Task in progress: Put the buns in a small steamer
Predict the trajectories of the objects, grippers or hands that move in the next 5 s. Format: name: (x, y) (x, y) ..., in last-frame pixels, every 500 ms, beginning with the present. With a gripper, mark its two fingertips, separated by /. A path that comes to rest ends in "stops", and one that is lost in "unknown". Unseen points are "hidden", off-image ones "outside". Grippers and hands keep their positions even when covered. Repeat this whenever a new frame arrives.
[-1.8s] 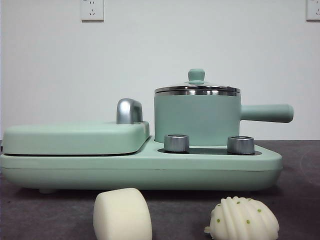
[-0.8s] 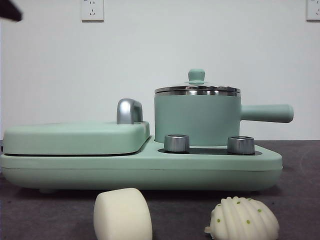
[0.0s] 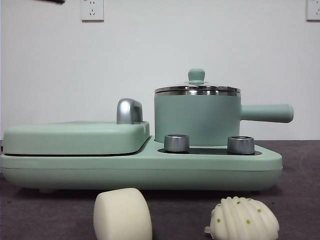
glass lid with green knob: (197, 85) (197, 85) (197, 85) (197, 85) (197, 85) (197, 85) (197, 85) (197, 85) (197, 85) (192, 70) (134, 58)
left gripper: (62, 3)/(65, 1) (58, 16)/(60, 14) (81, 23)/(85, 21) (116, 44)/(141, 26) (149, 56)/(182, 36) (175, 68)/(207, 54) (183, 77)/(210, 67) (186, 80)/(208, 72) (189, 80)/(205, 77) (183, 62)/(199, 58) (126, 50)/(142, 47)

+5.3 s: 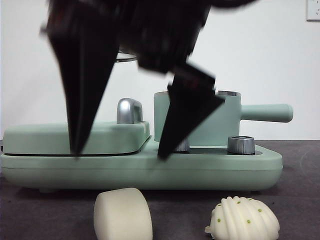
glass lid with green knob: (98, 51) (90, 53) (87, 53) (87, 53) (87, 53) (88, 53) (90, 53) (93, 52) (95, 52) stops
plain white bun: (122, 217) (135, 209) (177, 51) hidden hidden hidden hidden hidden hidden hidden hidden
ridged bun with green specks: (243, 220) (243, 220) (243, 220) (243, 220) (243, 220) (243, 220) (243, 220) (245, 221) (231, 137) (220, 88) (218, 93)
left gripper: (91, 43)/(107, 41) (84, 45)/(99, 43) (82, 45)/(95, 43) (82, 45)/(95, 43) (82, 45)/(95, 43) (82, 45)/(96, 43) (84, 45)/(98, 43) (87, 44)/(101, 43) (89, 44)/(103, 43) stops
right gripper: (76, 155)/(162, 159) (118, 216)/(148, 204) (169, 54)/(186, 51) (182, 105)/(195, 103) (162, 94)/(203, 97) (180, 0)/(218, 12) (209, 134)/(268, 138) (224, 215)/(263, 207) (215, 135)/(236, 129) (208, 87)/(222, 83) (203, 92)/(221, 92)

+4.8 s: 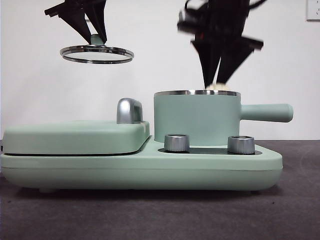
glass lid with green knob: (97, 52) (97, 52) (103, 51) (148, 42) (185, 36) (201, 41) (201, 56) (197, 75) (196, 83) (197, 85) (197, 85)
left gripper: (91, 44)/(105, 43) (91, 44)/(105, 42) (97, 43)/(111, 41) (139, 31)/(155, 29) (174, 23)/(192, 20) (190, 29)/(209, 25) (191, 47)/(208, 42) (189, 67)/(205, 64) (189, 76)/(204, 74) (189, 81)/(205, 78) (174, 85)/(215, 76)
right gripper: (207, 90)/(218, 89) (197, 95)/(226, 96) (238, 24)/(270, 28) outside outside outside outside outside outside outside outside

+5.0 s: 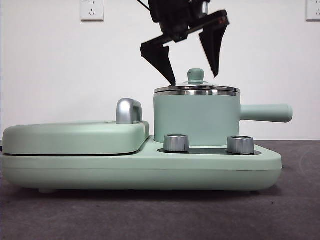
left gripper: (174, 85)/(215, 76) outside outside (8, 2)/(14, 0) outside outside outside outside outside outside outside

